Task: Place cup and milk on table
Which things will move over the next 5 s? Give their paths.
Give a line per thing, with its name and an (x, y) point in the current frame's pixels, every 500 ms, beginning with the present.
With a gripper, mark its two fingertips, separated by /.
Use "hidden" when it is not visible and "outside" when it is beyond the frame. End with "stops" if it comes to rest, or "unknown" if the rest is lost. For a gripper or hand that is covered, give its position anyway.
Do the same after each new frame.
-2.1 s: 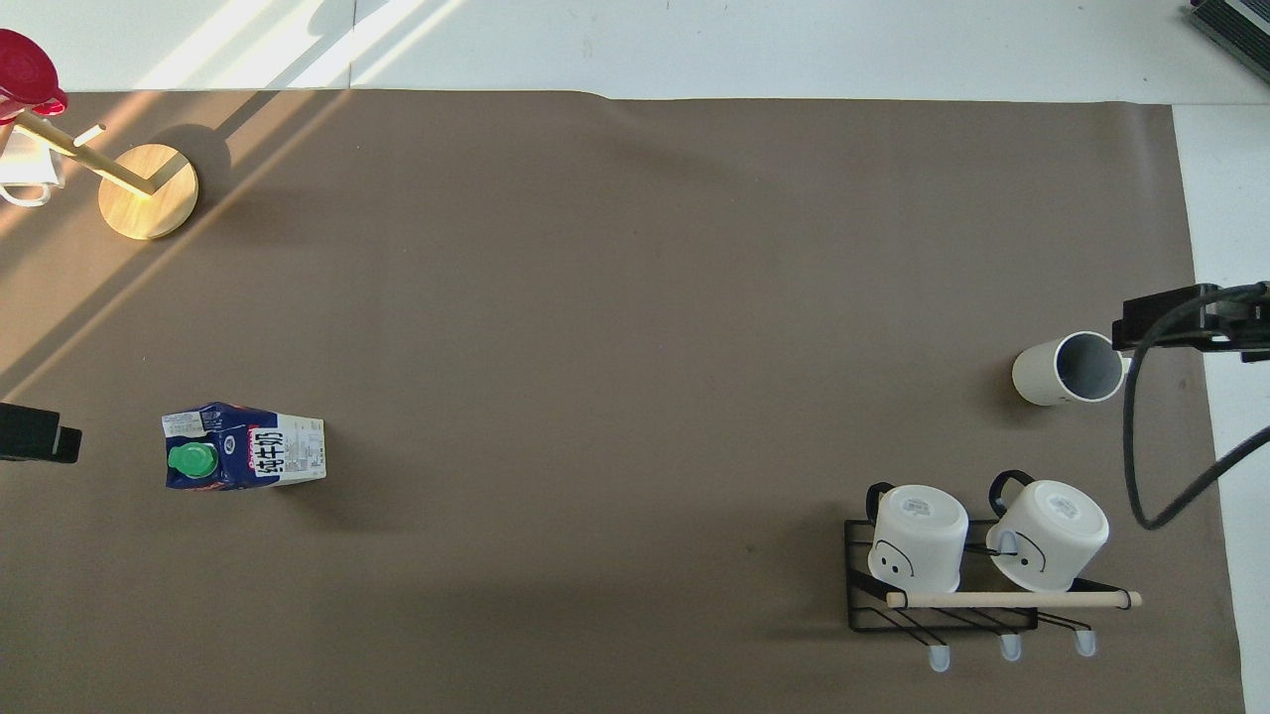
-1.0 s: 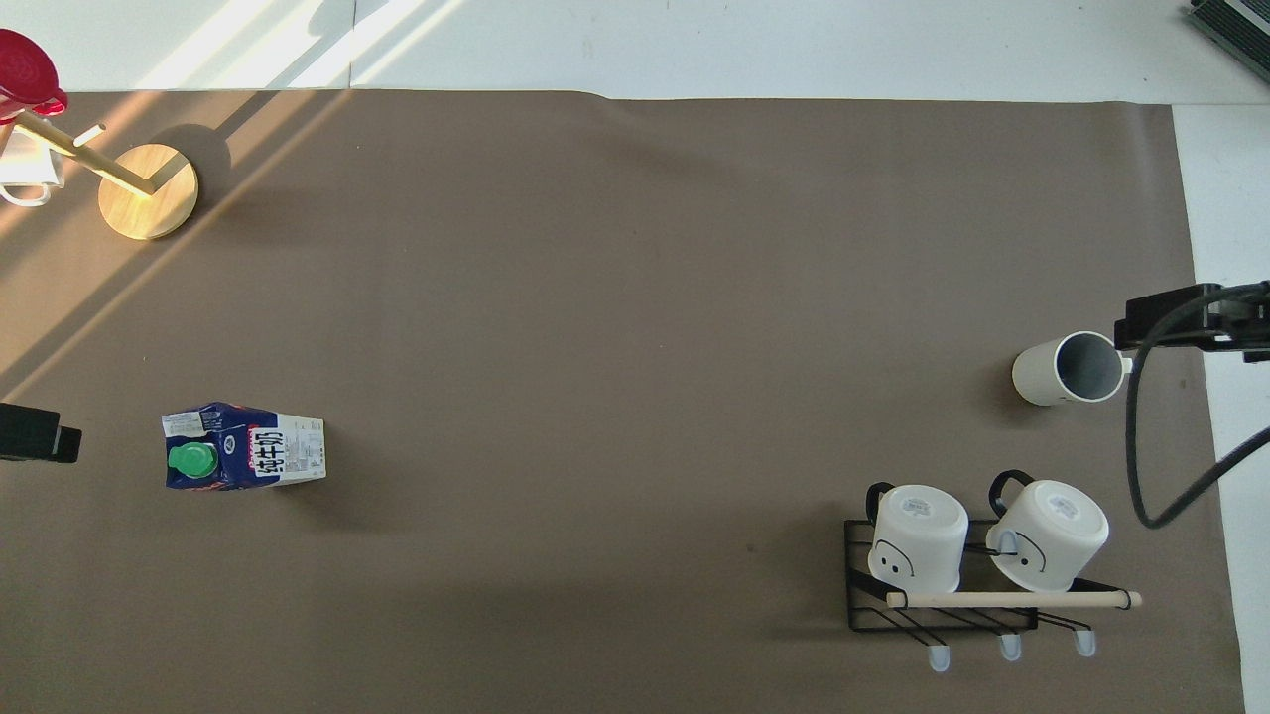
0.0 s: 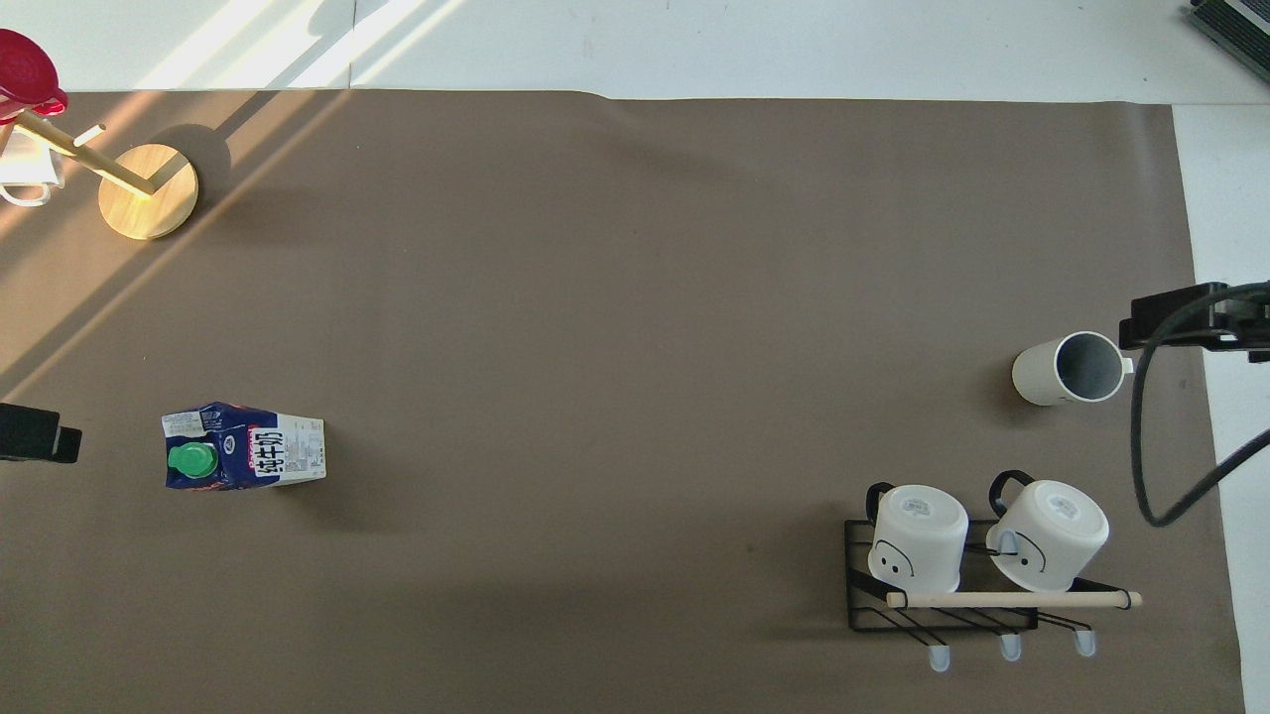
robot's left gripper: (53, 444)/outside (53, 444)/outside (53, 444)/outside (53, 444)/outside (53, 444)/outside (53, 444)/outside (51, 445)/outside (34, 456)/outside (95, 467)/outside (155, 472)/(42, 472) (201, 465)/(104, 457)
robot's right gripper: (1254, 346)/(1131, 334) (1254, 346)/(1131, 334) (1254, 346)/(1131, 334) outside/(1155, 330) (1242, 339)/(1130, 329) (1160, 335)/(1067, 329) (1105, 344)/(1026, 340) (1081, 356)/(1008, 353) (1065, 363)/(1000, 360) (1034, 363)/(1026, 363) (1033, 363)/(1029, 362)

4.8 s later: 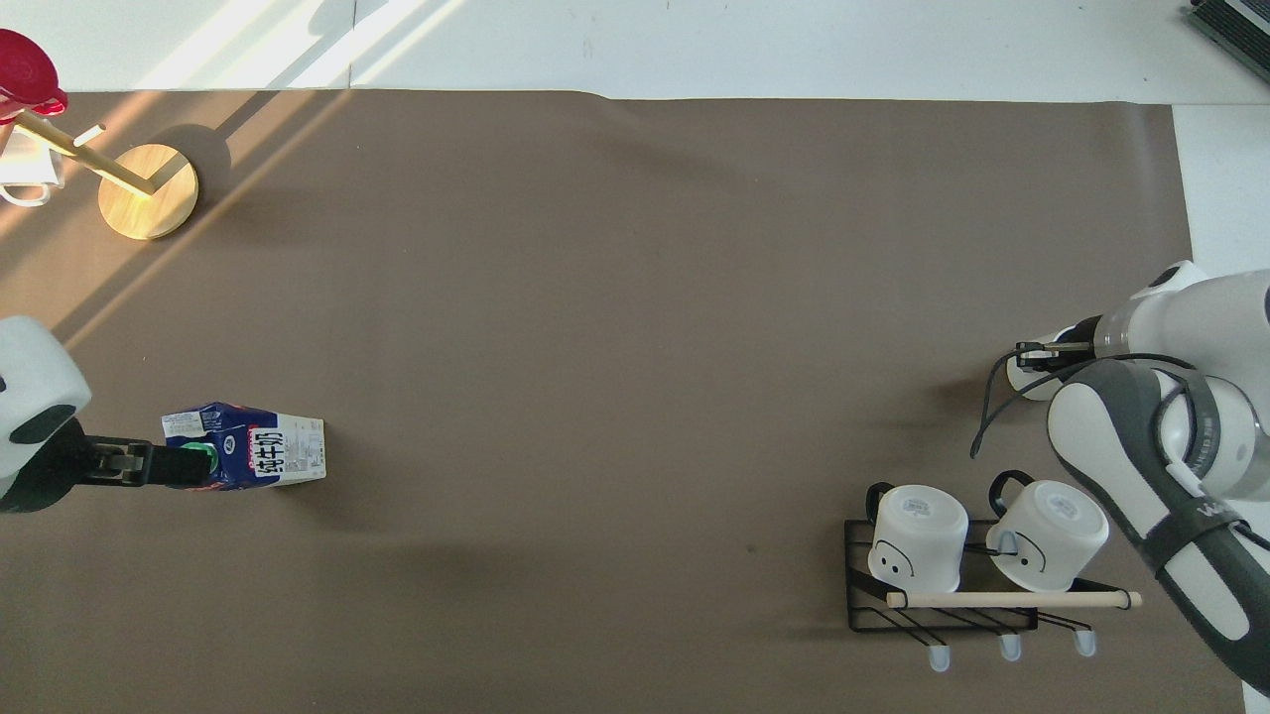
plain white mug with grey interior: (1062, 367) (1067, 352) (1022, 315) (857, 317) hidden hidden hidden hidden (619, 430) stops
blue milk carton with green cap: (244, 446) (244, 446) (244, 446) (244, 446) (243, 449) (233, 438) (249, 441) (283, 446) (334, 439) (391, 436) (444, 435)
robot's left gripper: (188, 464)/(85, 461) (220, 468)/(130, 460) (238, 465)/(151, 457) (238, 465)/(158, 458) (225, 462)/(177, 458) (206, 446)/(157, 444) (230, 447)/(183, 449) (263, 455)/(216, 460) (317, 442)/(269, 449) (376, 442)/(328, 448) (436, 435)/(391, 442)
robot's right gripper: (1033, 363)/(1029, 363) (1039, 352)/(1035, 352) (996, 310)/(993, 310) (829, 307)/(825, 307) (699, 357)/(695, 357) (617, 402)/(613, 401) (596, 421)/(586, 419) (608, 422)/(579, 414) (643, 399)/(568, 374) (816, 329)/(730, 293) (1025, 312)/(922, 284)

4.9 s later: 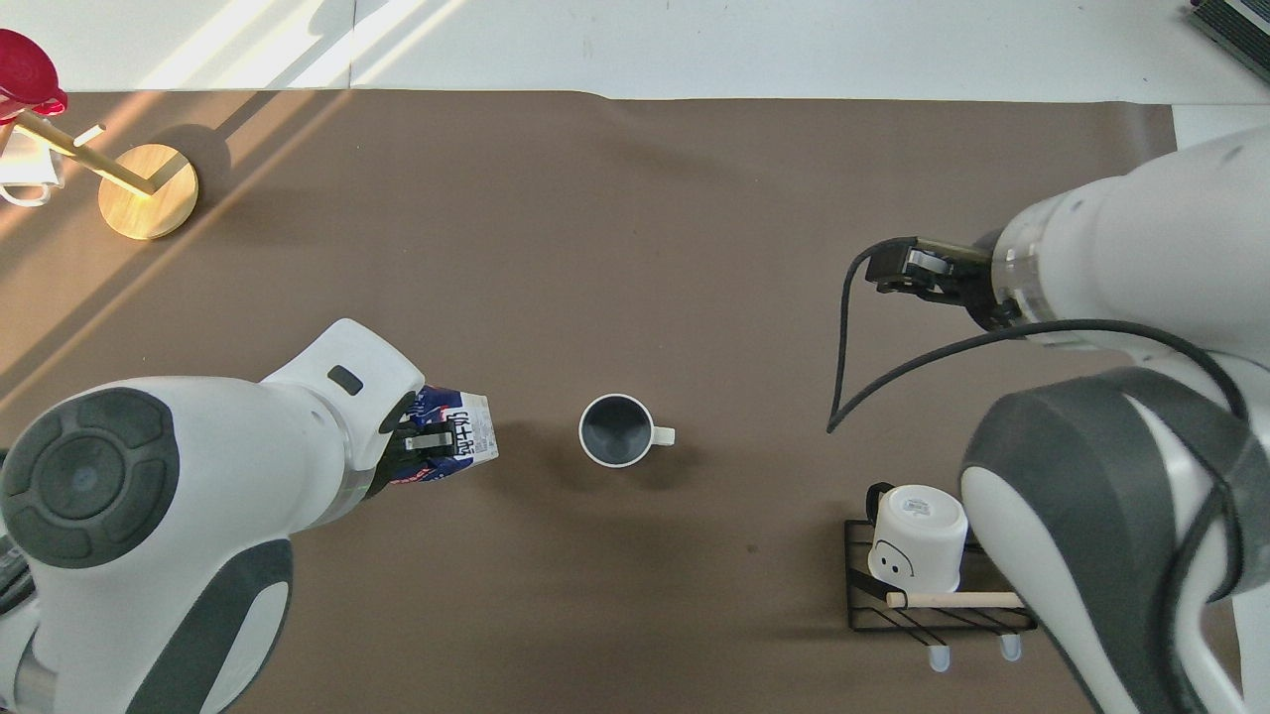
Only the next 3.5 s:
blue milk carton with green cap: (437, 434) (478, 437) (506, 439) stops
robot's left gripper: (425, 437)/(379, 443) (491, 442)/(447, 448) (511, 439)/(469, 444) (510, 443)/(469, 448) (530, 442)/(454, 452) (509, 450)/(415, 464) (338, 414)/(226, 418) (216, 403)/(98, 401)
robot's right gripper: (989, 310)/(889, 280) (1132, 324)/(1018, 304) (1212, 322)/(1091, 309) (1211, 327)/(1091, 322) (1207, 329)/(1087, 325) (1205, 331)/(1086, 327) stops

